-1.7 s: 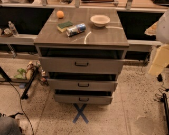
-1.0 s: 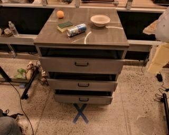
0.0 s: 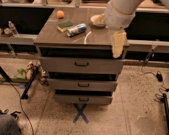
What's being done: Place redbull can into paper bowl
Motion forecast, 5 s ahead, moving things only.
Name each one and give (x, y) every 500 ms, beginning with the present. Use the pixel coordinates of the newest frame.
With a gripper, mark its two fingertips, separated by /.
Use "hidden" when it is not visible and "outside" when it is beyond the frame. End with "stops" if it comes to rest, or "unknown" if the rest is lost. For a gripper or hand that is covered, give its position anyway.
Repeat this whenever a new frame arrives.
robot gripper: (94, 23)/(116, 57) (90, 22)/(113, 55) (88, 19)/(110, 49) (86, 15)/(106, 42) (82, 12)/(100, 37) (77, 10)/(94, 33) (72, 13)/(89, 35) (67, 17)/(84, 37) (69, 20)/(81, 34) (70, 19)/(80, 32) (66, 11)/(83, 34)

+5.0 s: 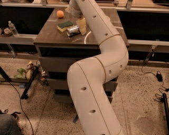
Red Bull can: (76, 30) (76, 30) (76, 30) (75, 30) (73, 30) (73, 28) (79, 23) (84, 19) (87, 12) (92, 7) (98, 5)
robot gripper: (66, 11)/(83, 34) (65, 9)/(82, 34) (65, 13)/(80, 36) (65, 18)/(78, 37) (65, 24)/(74, 36) (66, 26)/(72, 34) (72, 22)/(78, 29) (77, 17)/(83, 24) (81, 11)/(87, 18) (87, 6)/(92, 14) (93, 3)/(98, 11)

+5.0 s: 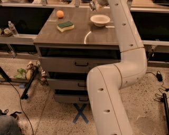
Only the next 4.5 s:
Red Bull can: (98, 5) (103, 6) (105, 8) (106, 9) (107, 11) (106, 11) (105, 11) (102, 15) stops
robot gripper: (93, 3)/(98, 11) (98, 5)/(102, 12) (101, 6)/(104, 14) (102, 8)/(106, 15) (103, 9)/(106, 16) (101, 9)/(107, 17) (99, 7)/(109, 18) (96, 2)/(112, 20) (100, 1)/(114, 18) (106, 0)/(117, 14)

